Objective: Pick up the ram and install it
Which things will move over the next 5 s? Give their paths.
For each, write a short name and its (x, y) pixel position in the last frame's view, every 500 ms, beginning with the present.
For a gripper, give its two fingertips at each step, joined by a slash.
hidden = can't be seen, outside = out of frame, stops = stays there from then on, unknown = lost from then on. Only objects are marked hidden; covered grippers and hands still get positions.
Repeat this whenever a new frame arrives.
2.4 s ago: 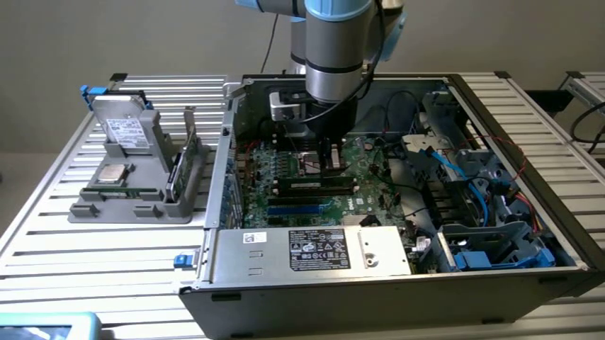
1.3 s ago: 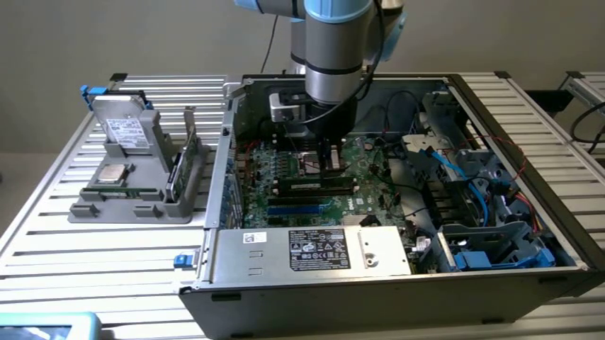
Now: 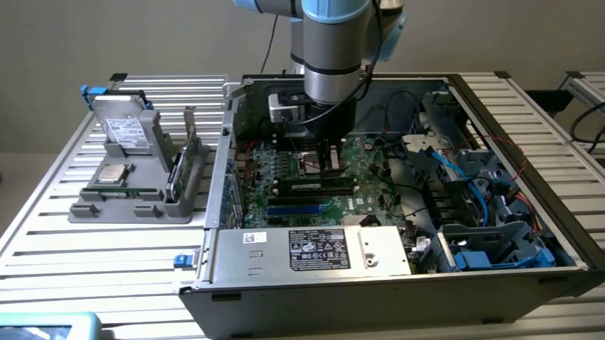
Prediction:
gripper: (326, 182)/(326, 184) (325, 183)/(325, 184) (325, 183)/(325, 184) (324, 183)/(325, 184) (325, 183)/(325, 185) (325, 182)/(325, 186) (327, 180)/(329, 187) (337, 177)/(338, 184) (340, 172)/(342, 180) stops

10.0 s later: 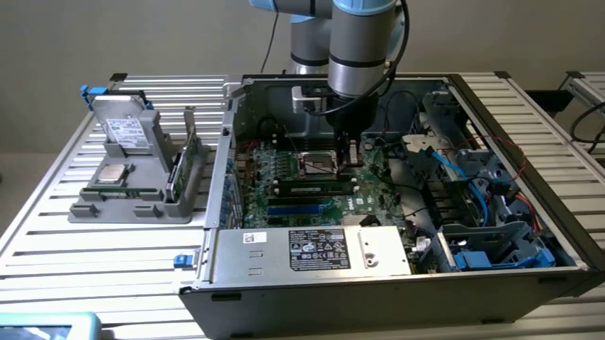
gripper: (342, 180)/(342, 180) (342, 180)/(342, 181) (342, 181)/(342, 181) (342, 182)/(342, 182) (342, 182)/(342, 182) (340, 177)/(340, 177) (331, 175)/(331, 175) (319, 175)/(319, 176) (306, 176)/(306, 177) (304, 179)/(304, 180) (303, 181)/(303, 182)

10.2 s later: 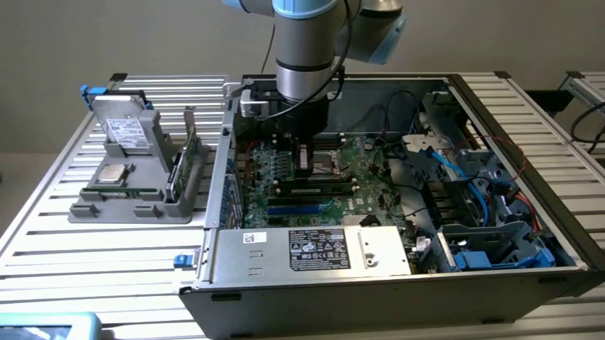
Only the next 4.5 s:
gripper: (301, 185)/(301, 185) (301, 184)/(301, 185) (303, 177)/(303, 178) (315, 173)/(315, 173) (326, 172)/(326, 172) stops

